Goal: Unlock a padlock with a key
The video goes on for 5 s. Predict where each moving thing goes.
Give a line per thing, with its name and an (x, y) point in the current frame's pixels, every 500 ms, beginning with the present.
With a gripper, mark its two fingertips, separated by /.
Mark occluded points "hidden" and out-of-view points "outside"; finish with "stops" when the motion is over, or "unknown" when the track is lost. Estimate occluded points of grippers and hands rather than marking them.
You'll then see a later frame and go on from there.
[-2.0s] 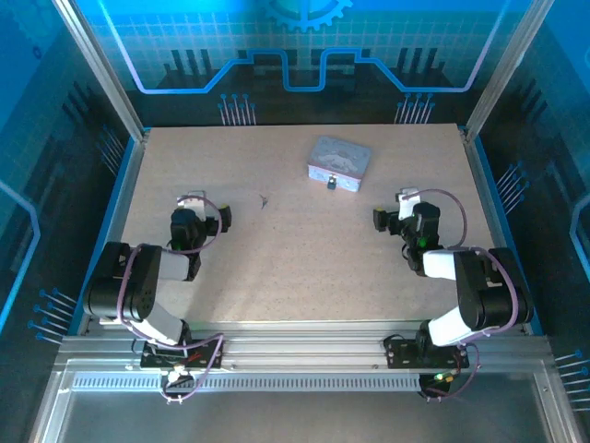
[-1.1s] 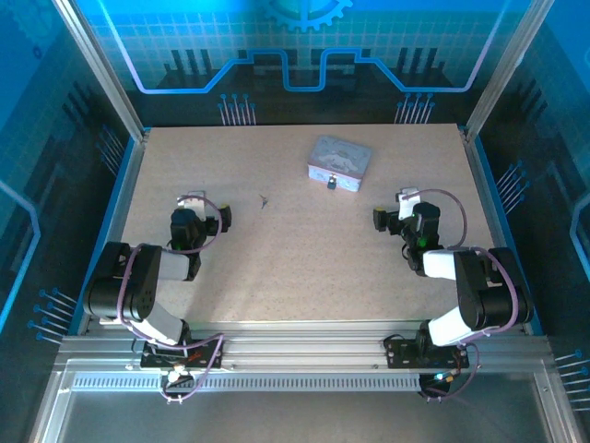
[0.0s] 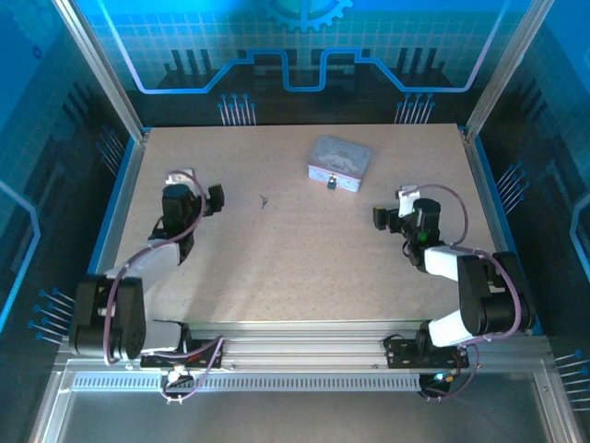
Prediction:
robot's left gripper: (178, 192)/(210, 189) (217, 213)/(232, 206) (250, 210)/(256, 205) (254, 199)/(259, 194) (251, 202)/(258, 197) (213, 204)/(220, 197) (206, 212)/(214, 205) (207, 218)/(214, 211) stops
robot's right gripper: (380, 207)/(411, 204) (357, 201)/(382, 199) (319, 242)/(343, 237) (321, 252)/(345, 248) (315, 242)/(337, 238) (267, 198)/(279, 192) (256, 195)/(265, 190) (256, 203)/(265, 197) (256, 200)/(264, 195) (260, 200)/(264, 197) (269, 205)/(269, 204)

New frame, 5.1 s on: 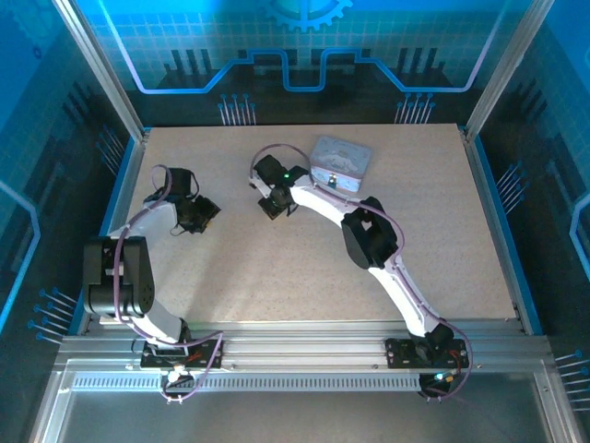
small metal keys on a ring: hidden hidden (291, 231) (291, 231) (291, 231) (291, 231) hidden hidden hidden (271, 207) (270, 211)
robot's left gripper: (205, 222)/(212, 215) (205, 222)/(212, 215) (204, 221)/(212, 214) (205, 223)/(213, 217) (205, 227)/(212, 220) (205, 227)/(212, 221) (205, 229)/(212, 222) (209, 227)/(217, 220) (220, 211)/(227, 205) (243, 202)/(246, 199) (258, 208)/(261, 203)
robot's right gripper: (272, 208)/(272, 208) (289, 230)/(291, 228) (288, 223)/(297, 219) (281, 222)/(289, 218) (283, 230)/(290, 227) (287, 231)/(293, 228) (291, 228)/(291, 228) (292, 223)/(292, 223) (279, 219)/(279, 219) (272, 211)/(272, 211) (271, 216)/(271, 216)

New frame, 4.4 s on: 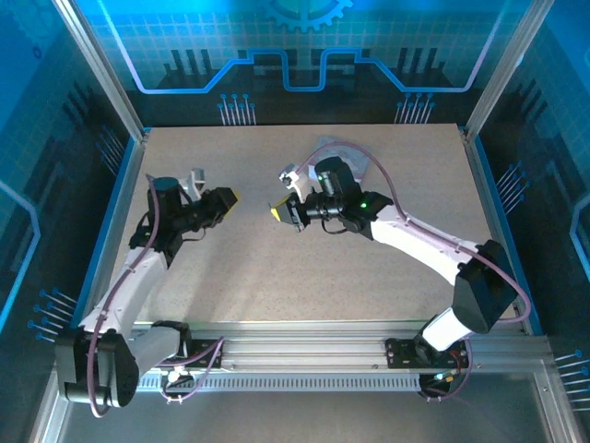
small metal keys on a ring: (271, 207) (270, 210) (270, 213) (269, 214) (269, 212) (268, 209) (275, 204) (283, 198) stops
robot's left gripper: (233, 200)/(237, 195) (257, 207)/(260, 203) (261, 209)/(264, 204) (264, 210)/(267, 206) (266, 209)/(266, 209) (264, 197)/(264, 197) (275, 180)/(275, 180) (284, 180)/(284, 180) (288, 182)/(288, 182) (286, 178)/(290, 186) (285, 188)/(288, 192)
robot's right gripper: (274, 210)/(274, 210) (271, 216)/(271, 216) (271, 217)/(271, 217) (271, 219)/(271, 219) (272, 219)/(272, 219) (283, 220)/(292, 209) (289, 215)/(294, 210) (289, 204)/(292, 201) stops

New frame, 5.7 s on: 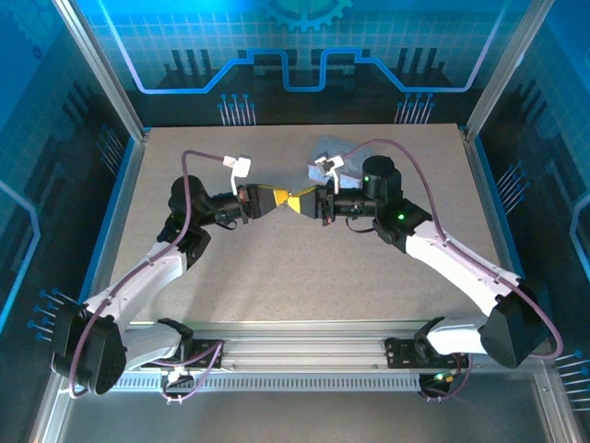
robot's left gripper: (286, 189)/(286, 189) (285, 197)/(285, 197) (287, 198)/(287, 198) (289, 198)/(289, 198) (290, 198)/(290, 198) (290, 198)/(290, 198) (280, 197)/(285, 202) (288, 194)/(291, 198) (292, 194)/(294, 197) stops
robot's right gripper: (291, 200)/(291, 200) (310, 193)/(315, 190) (298, 200)/(303, 198) (293, 203)/(296, 201) (293, 200)/(294, 200) (294, 199)/(294, 199) (299, 192)/(299, 192) stops

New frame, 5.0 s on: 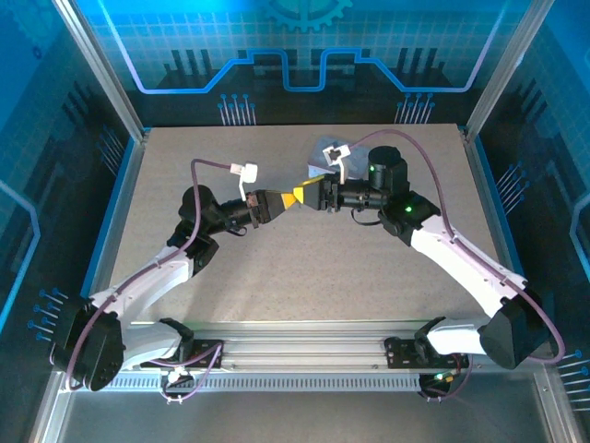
small metal keys on a ring: (298, 200) (291, 197) (292, 172) hidden hidden hidden hidden (292, 209) (287, 219) (280, 228) (276, 233)
light blue tin box: (339, 163) (339, 163) (339, 163) (339, 163) (339, 163) (340, 163) (337, 171) (328, 190) (324, 199) stops
small blue padlock: hidden (332, 183) (332, 183) (332, 183) (332, 183) (332, 183) (330, 190) (322, 211) (318, 222) hidden hidden
robot's left gripper: (293, 193)/(293, 193) (286, 198)/(286, 198) (291, 165)/(291, 165) (301, 144)/(301, 144) (293, 158)/(293, 158) (303, 160)/(303, 160) (302, 172)/(302, 172) (289, 205)/(289, 205) (279, 221)/(279, 221) (271, 232)/(271, 232) (266, 243)/(266, 243)
robot's right gripper: (296, 190)/(300, 188) (318, 158)/(331, 161) (340, 158)/(357, 165) (353, 163)/(370, 174) (352, 163)/(369, 176) (348, 161)/(365, 172) (346, 174)/(363, 182) (334, 203)/(351, 210) (343, 202)/(363, 207) (318, 231)/(334, 233) (314, 223)/(324, 225)

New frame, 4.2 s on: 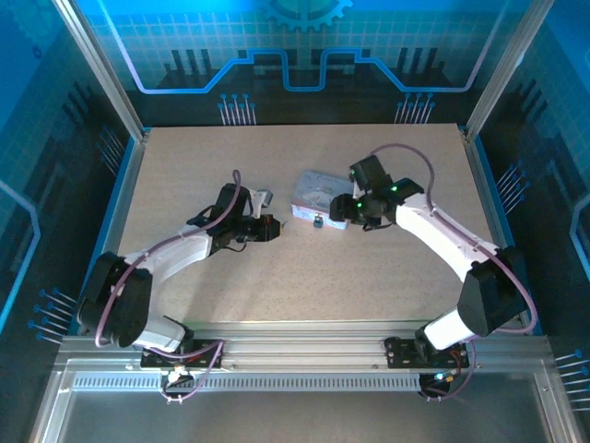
small metal keys on a ring: (283, 225) (279, 230) (274, 235) (271, 239) (271, 240) (276, 241) (282, 242) (286, 243) stops
light blue tin box: (324, 199) (324, 199) (324, 199) (324, 199) (324, 197) (319, 198) (313, 198) (306, 199) stops
small blue padlock: (318, 221) hidden hidden hidden hidden hidden hidden (301, 224) (297, 224) (296, 218) (297, 217)
robot's left gripper: (277, 228)/(277, 228) (268, 235)/(268, 235) (266, 242)/(266, 242) (264, 243)/(264, 243) (265, 243)/(265, 243) (264, 244)/(264, 244) (273, 246)/(273, 246) (280, 245)/(280, 245) stops
robot's right gripper: (336, 214)/(356, 218) (317, 229)/(330, 231) (315, 224)/(325, 226) (313, 221)/(323, 224) (314, 218)/(322, 220) (314, 219)/(319, 220) (308, 219)/(312, 220) (301, 222)/(305, 224) (298, 223)/(302, 225) (299, 216)/(302, 218) (298, 214)/(301, 216)

